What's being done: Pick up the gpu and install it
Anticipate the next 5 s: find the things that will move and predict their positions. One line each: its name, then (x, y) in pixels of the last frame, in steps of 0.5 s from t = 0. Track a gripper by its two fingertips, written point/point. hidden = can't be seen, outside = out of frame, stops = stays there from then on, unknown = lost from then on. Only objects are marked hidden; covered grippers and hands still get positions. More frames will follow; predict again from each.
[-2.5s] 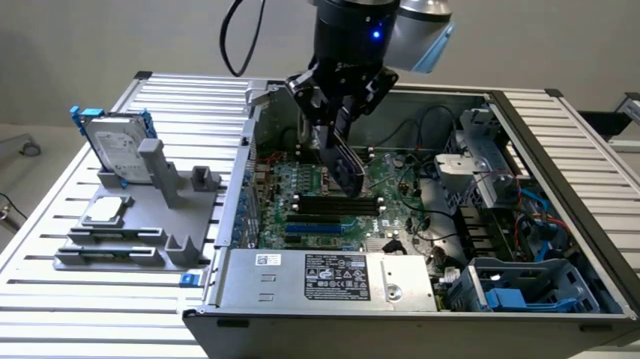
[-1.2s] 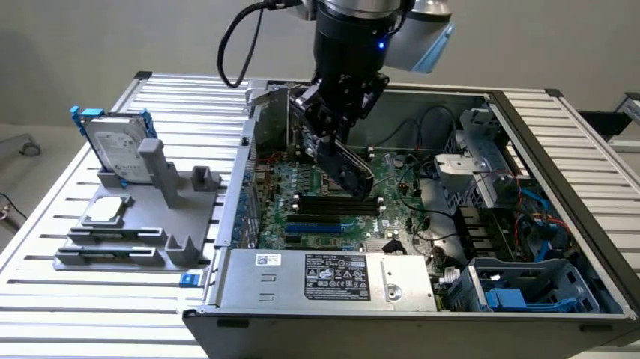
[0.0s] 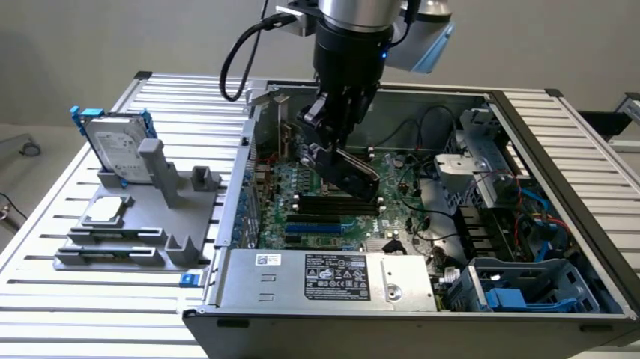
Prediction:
black graphics card: (333, 165) (332, 167) (331, 169) (330, 172) (329, 175) (329, 179) (328, 182) (328, 186) (328, 189) (327, 192) (326, 195)
gripper: (334, 152)/(327, 159) (334, 156)/(327, 162) (333, 159)/(328, 166) (332, 162)/(328, 170) (332, 166)/(329, 173) (331, 169)/(330, 177) (331, 172)/(330, 180) (331, 176)/(331, 184) (330, 180)/(331, 188) (329, 184)/(330, 192) (328, 186)/(329, 194)

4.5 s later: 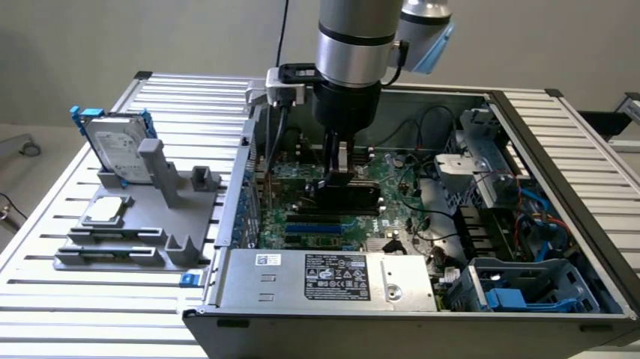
black graphics card: (327, 192) (326, 195) (324, 197) (321, 198) (319, 199) (317, 200) stops
gripper: (329, 184)/(330, 192) (328, 186)/(329, 194) (328, 186)/(329, 195) (323, 187)/(323, 196) (321, 189)/(322, 197) (321, 191)/(321, 200) (320, 193)/(321, 201) stops

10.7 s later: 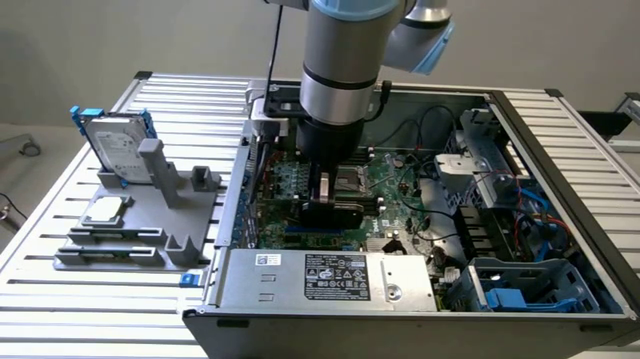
gripper: (315, 204)/(315, 213) (314, 205)/(315, 214) (314, 205)/(315, 214) (314, 205)/(314, 214) (314, 205)/(314, 214) (314, 205)/(314, 214) (314, 205)/(314, 214) (314, 203)/(314, 216) (313, 201)/(314, 215) (313, 197)/(314, 210) (313, 191)/(314, 204)

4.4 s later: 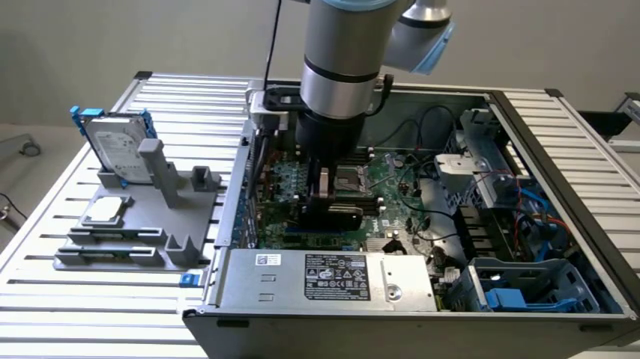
gripper: (313, 198)/(314, 212) (313, 192)/(314, 205) (313, 185)/(314, 198) (313, 188)/(313, 192) (313, 189)/(313, 190) (313, 189)/(313, 190) (313, 189)/(313, 190) (313, 190)/(313, 190) (312, 193)/(312, 194) stops

